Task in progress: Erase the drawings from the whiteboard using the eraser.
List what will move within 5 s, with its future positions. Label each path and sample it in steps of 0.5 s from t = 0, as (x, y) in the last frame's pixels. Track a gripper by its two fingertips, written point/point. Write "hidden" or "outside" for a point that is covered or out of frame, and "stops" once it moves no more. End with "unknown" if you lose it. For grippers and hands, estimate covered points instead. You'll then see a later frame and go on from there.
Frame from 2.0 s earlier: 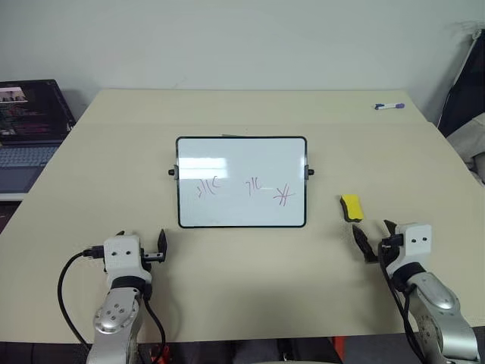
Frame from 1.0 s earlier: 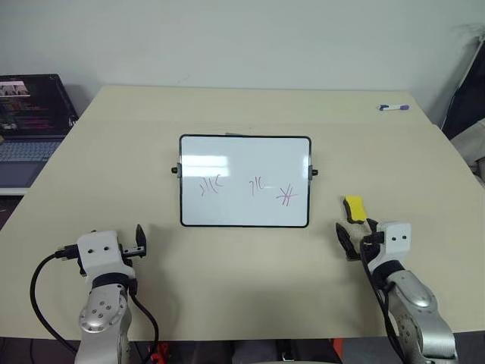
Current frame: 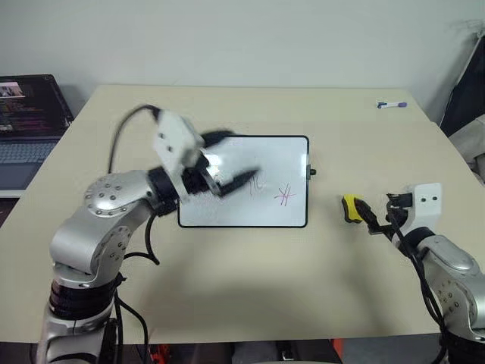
yellow whiteboard eraser: (353, 209) (353, 209) (354, 206) (345, 211) (320, 217) (295, 205) (290, 180) (295, 193) (299, 214) (305, 206) (295, 206)
left gripper: (234, 133)/(260, 168) (276, 181)/(283, 226) (282, 196)/(285, 241) (257, 202)/(269, 239) (232, 211)/(253, 240) (236, 225)/(253, 259) (240, 229)/(256, 264) (241, 230)/(257, 265) (242, 232)/(258, 267) (242, 234)/(258, 268) (228, 221)/(247, 253)
right gripper: (354, 198)/(386, 194) (343, 202)/(371, 196) (343, 200)/(363, 196) (332, 207)/(351, 203) (308, 219)/(324, 210) (289, 210)/(298, 197) (286, 186)/(294, 172) (291, 200)/(298, 185) (297, 221)/(301, 206) (301, 212)/(306, 197) (288, 212)/(298, 199)

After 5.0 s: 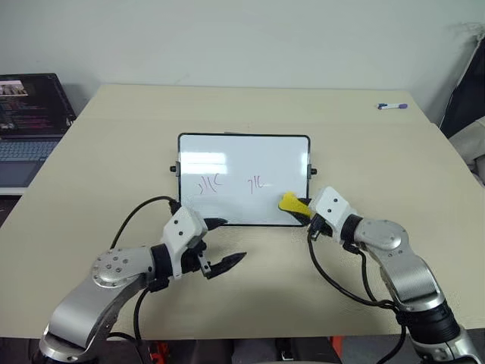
yellow whiteboard eraser: (295, 206) (284, 215) (268, 187) (257, 179) (265, 172) (270, 200) (265, 213) (264, 210) (267, 206) (221, 171) (221, 162)
left gripper: (228, 221)/(247, 253) (191, 218)/(218, 238) (197, 204)/(226, 225) (204, 204)/(232, 224) (205, 210)/(231, 231) (190, 217)/(217, 236) (162, 222)/(195, 234) (158, 208)/(192, 218) (162, 206)/(196, 218) (165, 210)/(197, 225) (169, 215)/(199, 231)
right gripper: (288, 212)/(298, 199) (273, 222)/(285, 208) (262, 194)/(271, 180) (254, 187)/(259, 172) (261, 179)/(267, 165) (264, 207)/(271, 192) (255, 222)/(265, 206) (253, 218)/(264, 202) (257, 213)/(266, 197) (217, 178)/(222, 162) (218, 169)/(224, 153)

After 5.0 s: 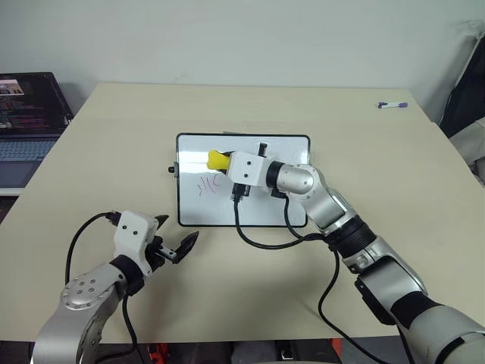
yellow whiteboard eraser: (221, 162) (212, 189) (215, 169) (214, 178) (213, 199) (210, 180) (208, 175) (214, 193) (316, 170) (369, 208) (366, 214)
left gripper: (169, 215)/(199, 231) (177, 210)/(208, 226) (179, 213)/(208, 229) (179, 216)/(208, 232) (179, 218)/(208, 234) (179, 218)/(208, 234) (180, 218)/(208, 235) (180, 221)/(208, 237) (230, 161)/(254, 190) (333, 202)/(333, 244) (324, 206)/(322, 244)
right gripper: (218, 169)/(224, 153) (213, 196)/(213, 180) (215, 177)/(216, 161) (214, 186)/(212, 170) (215, 206)/(209, 191) (211, 187)/(207, 172) (209, 184)/(206, 168) (216, 201)/(214, 184) (301, 172)/(321, 163) (357, 204)/(377, 202) (351, 205)/(373, 201)

